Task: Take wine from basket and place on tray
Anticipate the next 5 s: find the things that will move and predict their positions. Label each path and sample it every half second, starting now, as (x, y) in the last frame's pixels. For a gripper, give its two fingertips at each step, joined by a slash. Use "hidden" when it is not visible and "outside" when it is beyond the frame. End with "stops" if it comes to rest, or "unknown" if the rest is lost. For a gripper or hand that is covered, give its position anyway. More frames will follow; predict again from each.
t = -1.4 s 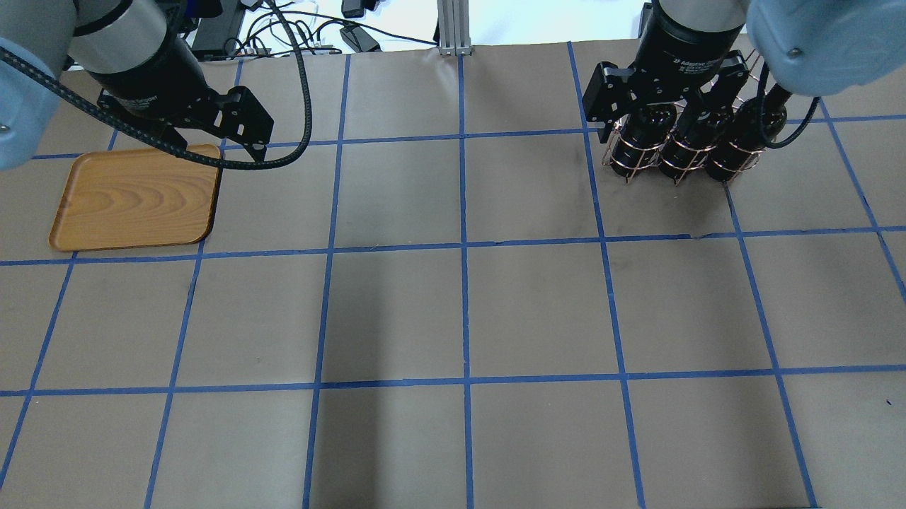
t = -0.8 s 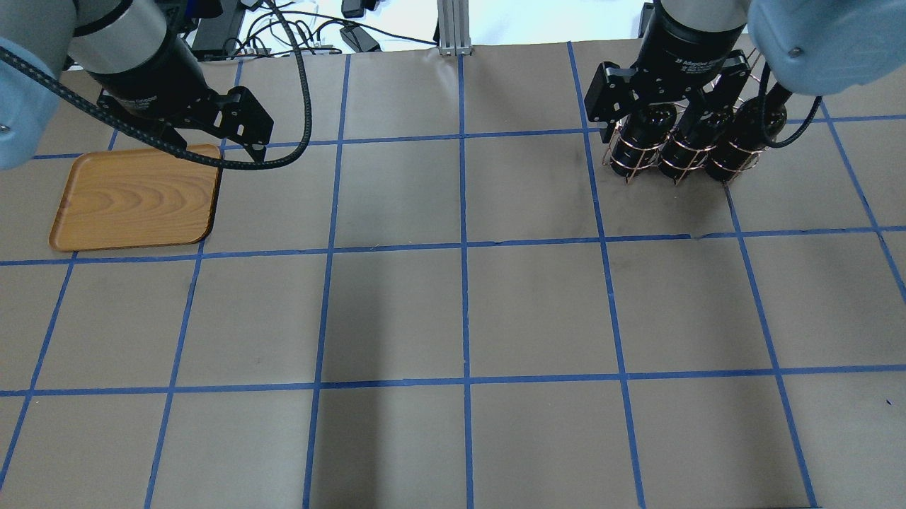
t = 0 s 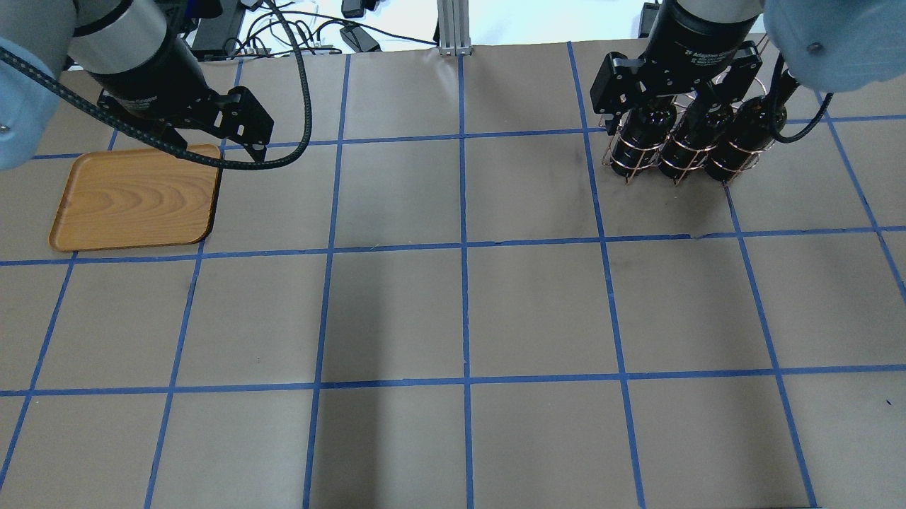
dark wine bottle: (701, 129) (701, 129) (701, 129) (701, 129) (701, 129) (701, 129) (701, 129) (701, 129) (701, 128) (706, 120) (721, 103)
robot's right gripper: (611, 128)/(687, 123) (610, 113)/(686, 109) (668, 88)/(743, 81) (741, 71)/(806, 56) (727, 84)/(781, 71) (716, 87)/(763, 78) (708, 84)/(750, 78) (712, 87)/(746, 83) (718, 96)/(739, 93) (724, 83)/(745, 80) (742, 61)/(764, 56)

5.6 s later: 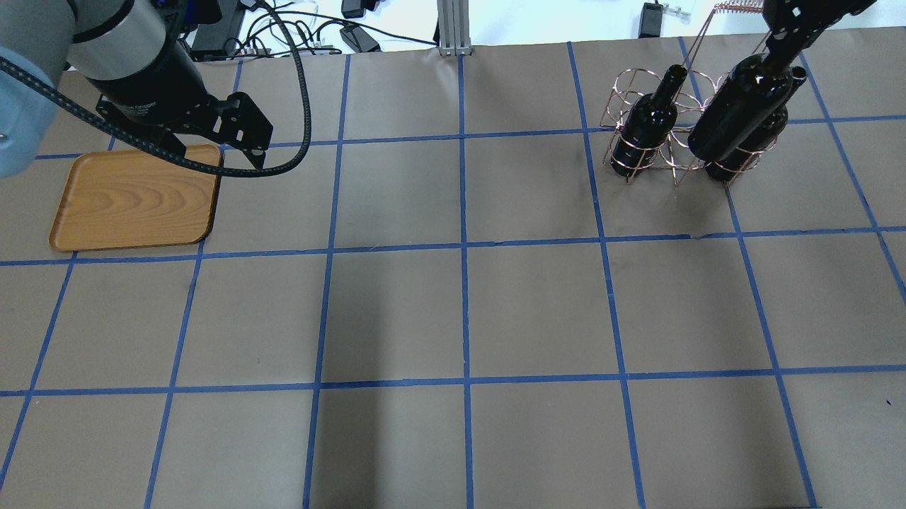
dark wine bottle: (743, 105) (719, 134) (608, 149) (486, 188) (418, 231) (388, 255) (379, 262) stops
robot's left gripper: (185, 157)/(258, 161) (181, 156)/(255, 160) (173, 155)/(248, 159) (165, 156)/(241, 160) (160, 161)/(236, 166) (156, 165)/(232, 169) (155, 166)/(232, 170) (156, 168)/(233, 172) (195, 181)/(272, 174) (289, 200)/(358, 187) (338, 223)/(401, 212)
robot's right gripper: (776, 47)/(803, 41) (756, 74)/(784, 68) (622, 91)/(650, 89) (479, 142)/(505, 142) (405, 198)/(429, 198) (370, 228)/(393, 230) (359, 235)/(392, 238) (365, 183)/(434, 193) (466, 119)/(535, 128) (585, 81)/(656, 84) (617, 95)/(690, 92)

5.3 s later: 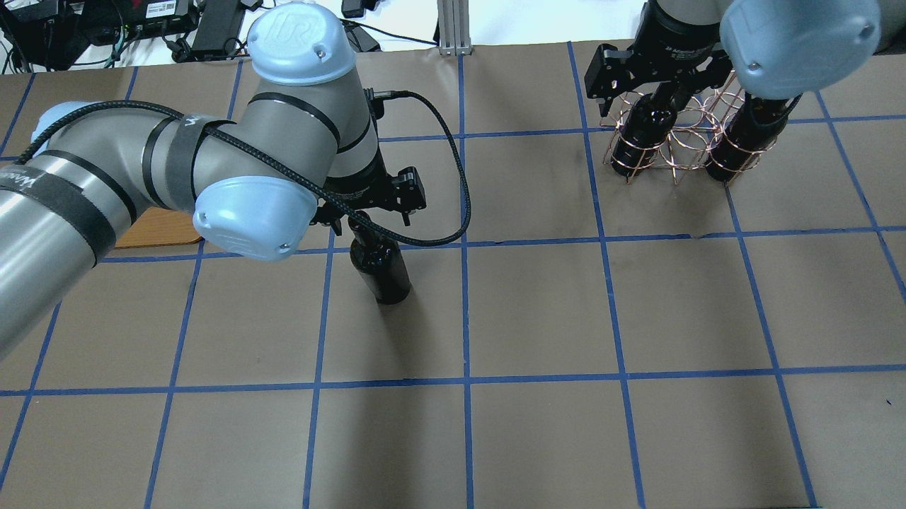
dark wine bottle: (379, 262) (379, 262) (377, 258) (354, 239) (268, 198) (169, 184) (126, 168) (117, 155) stops
robot's left gripper: (341, 229)/(402, 219) (343, 230)/(396, 222) (357, 231)/(379, 228) (335, 211)/(358, 209) (226, 148)/(251, 147) (99, 135)/(123, 134) (58, 122)/(80, 122) (47, 112)/(68, 112) (55, 115)/(74, 115) (51, 118)/(70, 118) (46, 121)/(68, 121)
robot's right gripper: (606, 109)/(676, 104) (598, 116)/(666, 109) (596, 118)/(664, 111) (596, 121)/(663, 115) (595, 132)/(662, 125) (603, 142)/(674, 135) (607, 150)/(678, 143) (604, 147)/(675, 140) stops

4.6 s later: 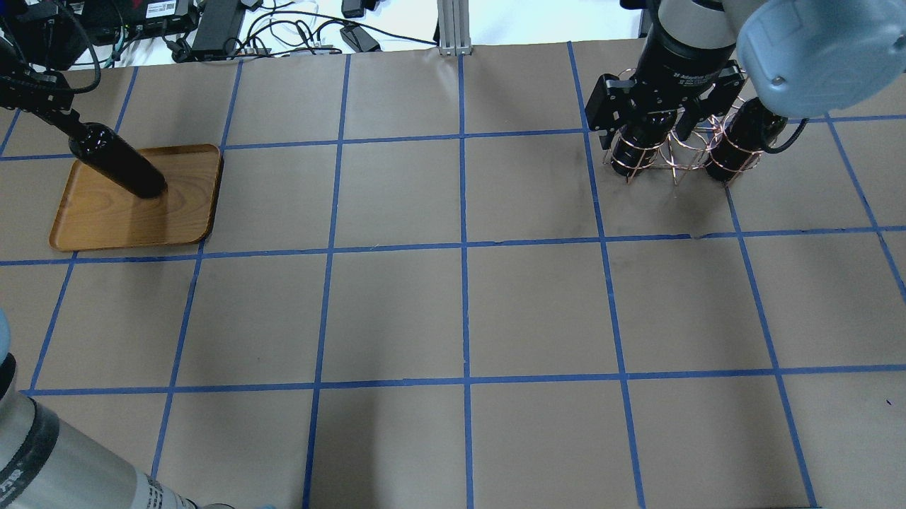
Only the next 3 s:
robot's left gripper: (50, 119)/(69, 119) (40, 120)/(71, 120) (15, 117)/(57, 116) (39, 109)/(87, 105) (126, 131)/(180, 125) (178, 146)/(236, 145) (185, 150)/(251, 151)

